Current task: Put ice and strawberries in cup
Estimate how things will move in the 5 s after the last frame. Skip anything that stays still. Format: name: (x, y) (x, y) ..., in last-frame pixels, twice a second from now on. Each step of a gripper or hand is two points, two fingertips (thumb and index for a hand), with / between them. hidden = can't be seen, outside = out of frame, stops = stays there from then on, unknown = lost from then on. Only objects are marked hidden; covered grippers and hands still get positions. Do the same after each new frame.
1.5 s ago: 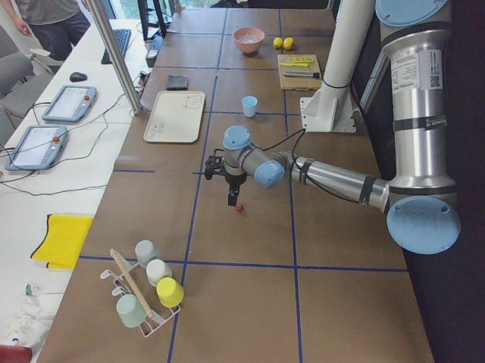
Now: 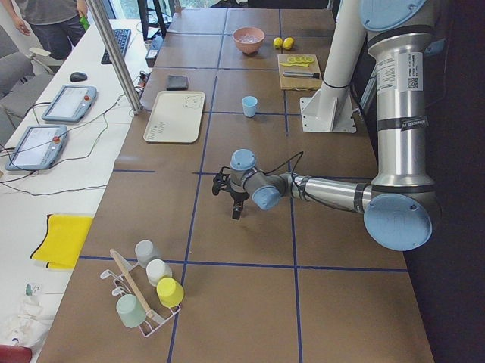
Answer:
black robot gripper: (236, 219)/(238, 210) (236, 213)/(238, 207) (236, 207)/(238, 204) (236, 190)/(238, 188) (237, 160)/(239, 158) (242, 118)/(243, 116) (249, 95)/(250, 94) (254, 95)/(255, 94) (254, 98)/(255, 96) (252, 105)/(252, 101) (247, 116)/(246, 112)
human hand on the left: (29, 30)/(29, 35) (39, 30)/(39, 35) (49, 29)/(49, 35) (51, 30)/(50, 36) (44, 32)/(43, 37) (46, 31)/(43, 36) (48, 28)/(45, 34) (51, 25)/(48, 30) (59, 15)/(57, 21) (64, 10)/(61, 15) outside
human hand on the right: (80, 15)/(84, 17) (77, 12)/(81, 15) (74, 10)/(77, 13) (74, 7)/(77, 11) (77, 6)/(81, 8) (80, 5)/(84, 7) outside outside outside outside outside

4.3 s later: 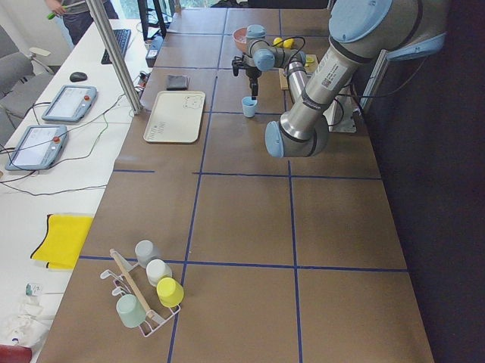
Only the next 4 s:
black robot gripper: (254, 100)/(255, 97) (249, 111)/(248, 107) (243, 123)/(242, 118) (238, 138)/(235, 133) (230, 166)/(225, 161) (224, 197)/(218, 191) (222, 233)/(222, 225) (226, 242)/(226, 234) (229, 247)/(229, 239)

